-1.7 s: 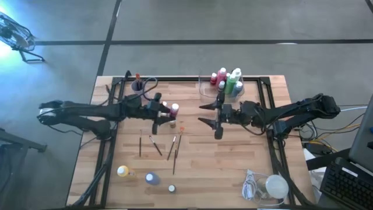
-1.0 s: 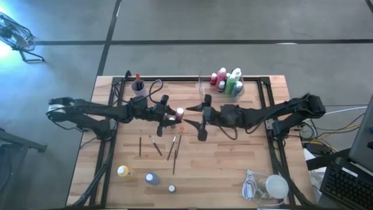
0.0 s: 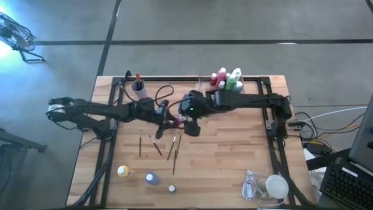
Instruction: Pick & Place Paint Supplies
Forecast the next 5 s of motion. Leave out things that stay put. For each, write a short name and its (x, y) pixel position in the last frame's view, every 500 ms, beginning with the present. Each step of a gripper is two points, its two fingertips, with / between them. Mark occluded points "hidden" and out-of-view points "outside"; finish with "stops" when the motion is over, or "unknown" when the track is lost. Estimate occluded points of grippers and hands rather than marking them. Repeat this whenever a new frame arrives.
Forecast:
small magenta paint bottle: (179, 121) (181, 124) (182, 127) (183, 127) (183, 127) (182, 127) (182, 127) (182, 127) (184, 126) hidden hidden
robot's left gripper: (179, 121)/(179, 126) (176, 128)/(175, 133) (180, 129)/(179, 133) (181, 128)/(180, 133) (181, 127)/(180, 132) (181, 127)/(180, 132) (181, 127)/(180, 132) (181, 127)/(179, 132) (180, 126)/(179, 132) (177, 121)/(176, 133) (175, 118)/(173, 130)
robot's right gripper: (183, 123)/(185, 111) (184, 130)/(185, 119) (186, 133)/(187, 122) (187, 133)/(187, 122) (187, 131)/(188, 123) (186, 130)/(187, 124) (187, 128)/(187, 123) (187, 128)/(188, 124) (190, 128)/(190, 123) (198, 123)/(198, 118) (210, 104)/(210, 99)

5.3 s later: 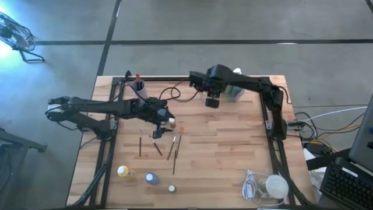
robot's right gripper: (215, 92)/(216, 88) (227, 94)/(229, 90) (229, 91)/(231, 88) (228, 89)/(229, 85) (231, 92)/(232, 88) (231, 93)/(232, 89) (231, 93)/(232, 89) (232, 96)/(232, 92) (230, 93)/(231, 89) (231, 93)/(232, 89) (228, 91)/(229, 88)

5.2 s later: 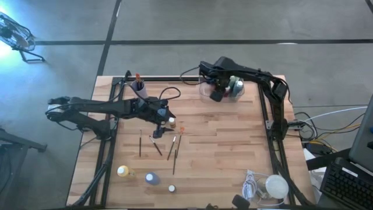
robot's left gripper: (175, 117)/(174, 130) (175, 118)/(173, 130) (175, 118)/(173, 130) (175, 118)/(173, 130) (175, 118)/(173, 130) (175, 118)/(173, 130) (175, 118)/(173, 130) (166, 113)/(166, 125) (148, 111)/(150, 123) (133, 141)/(133, 152) (120, 162)/(120, 173)
robot's right gripper: (222, 91)/(223, 89) (218, 89)/(219, 87) (219, 89)/(219, 89) (222, 90)/(222, 90) (223, 91)/(223, 91) (223, 93)/(223, 93) (226, 91)/(226, 91) (219, 82)/(219, 82) (204, 95)/(204, 95) (201, 104)/(201, 104) (201, 105)/(201, 105)

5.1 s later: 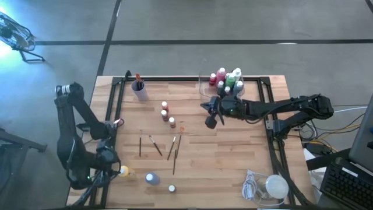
yellow paint bottle: (125, 172) (125, 172) (125, 172) (126, 172) (126, 173) (131, 169) (132, 169) (133, 164) (133, 161) (132, 159) (133, 142)
robot's left gripper: (120, 163)/(120, 174) (118, 165)/(117, 175) (114, 167)/(114, 177) (117, 168)/(117, 179) (124, 169)/(124, 180) (127, 166)/(127, 177) (129, 164)/(129, 178) (134, 161)/(135, 174) (137, 158)/(138, 170) (136, 159)/(137, 166) (137, 142)/(137, 150)
robot's right gripper: (200, 105)/(200, 105) (200, 106)/(200, 106) (201, 107)/(201, 107) (200, 107)/(200, 107) (200, 107)/(200, 107) (200, 108)/(200, 107) (200, 108)/(200, 108) (200, 108)/(200, 108) (200, 108)/(200, 108) (200, 108)/(200, 108) (196, 113)/(196, 113)

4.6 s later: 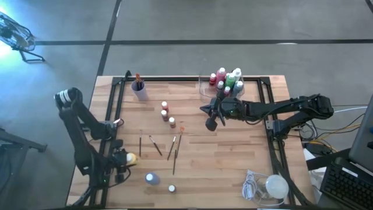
yellow paint bottle: (132, 159) (134, 138) (146, 127) (162, 124) (172, 124) (178, 122) (180, 122) (181, 121) (183, 118) (193, 103) (202, 92)
robot's left gripper: (135, 157)/(136, 165) (138, 136)/(139, 144) (152, 123)/(152, 131) (167, 122)/(166, 130) (174, 122)/(173, 130) (180, 122)/(179, 129) (182, 121)/(181, 129) (182, 121)/(181, 129) (181, 113)/(181, 125) (163, 98)/(166, 111) (156, 97)/(160, 110)
robot's right gripper: (200, 108)/(200, 108) (195, 113)/(195, 112) (192, 117)/(192, 111) (183, 121)/(183, 110) (178, 126)/(177, 113) (178, 125)/(177, 114) (179, 125)/(178, 115) (178, 123)/(178, 118) (180, 120)/(180, 116) (193, 102)/(195, 97) (202, 86)/(205, 82)

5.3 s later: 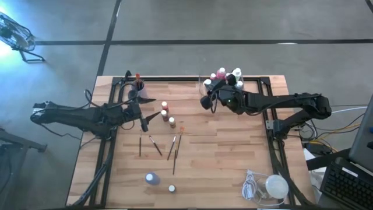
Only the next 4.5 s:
yellow paint bottle: (207, 88) (212, 88) (215, 89) (219, 89) stops
robot's right gripper: (206, 83)/(209, 80) (211, 83)/(214, 81) (215, 84)/(218, 82) (218, 84)/(221, 83) (220, 83)/(223, 82) (221, 85)/(224, 83) (221, 86)/(225, 84) (220, 86)/(226, 83) (223, 80)/(231, 77) (222, 85)/(227, 79)

